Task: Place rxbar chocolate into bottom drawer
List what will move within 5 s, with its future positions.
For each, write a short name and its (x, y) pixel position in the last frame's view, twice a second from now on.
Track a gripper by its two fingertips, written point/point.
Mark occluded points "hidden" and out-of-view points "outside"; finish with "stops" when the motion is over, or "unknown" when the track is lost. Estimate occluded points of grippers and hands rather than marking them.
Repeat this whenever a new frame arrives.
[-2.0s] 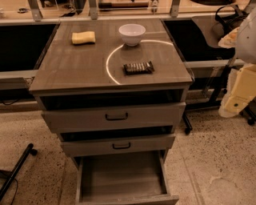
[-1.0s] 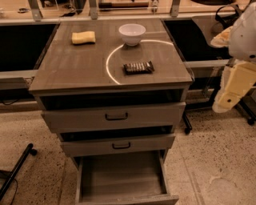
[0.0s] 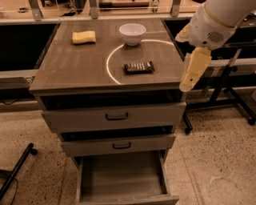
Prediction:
robot gripper with yellow fingers: (184, 89)/(176, 39) (177, 86)/(171, 39) (170, 83)/(165, 39) (163, 81)/(160, 40) (155, 78)/(155, 42) (148, 78)/(149, 45) (144, 79)/(145, 48) (141, 79)/(141, 53) (138, 79)/(137, 58) (135, 78)/(134, 61) (133, 75)/(132, 62)

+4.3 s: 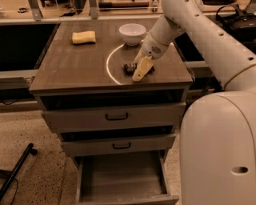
dark chocolate rxbar: (139, 68) (136, 68) (134, 68) (133, 74) (136, 83) (140, 93) (146, 111) (149, 128) (149, 134) (141, 147) (134, 159)
robot gripper with yellow fingers: (136, 79)/(135, 61) (134, 76)/(133, 61) (132, 73)/(131, 62) (132, 80)/(130, 67) (135, 90)/(132, 76) (138, 100)/(136, 85) (143, 118)/(142, 103) (146, 135)/(146, 120) (146, 140)/(146, 125) (138, 153)/(138, 138) (131, 165)/(131, 151)

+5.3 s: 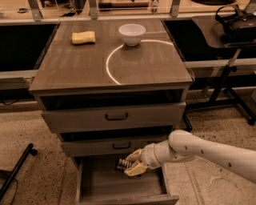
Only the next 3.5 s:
dark chocolate rxbar: (129, 167) (130, 168) (134, 171) (136, 174) (136, 177) (135, 176) (136, 173) (137, 179)
robot gripper with yellow fingers: (126, 173)/(127, 159) (127, 173)/(128, 160) (131, 176)/(133, 164) (133, 178)/(136, 167) (133, 181)/(136, 170) (133, 180)/(136, 170) (133, 176)/(137, 167) (133, 181)/(144, 162)

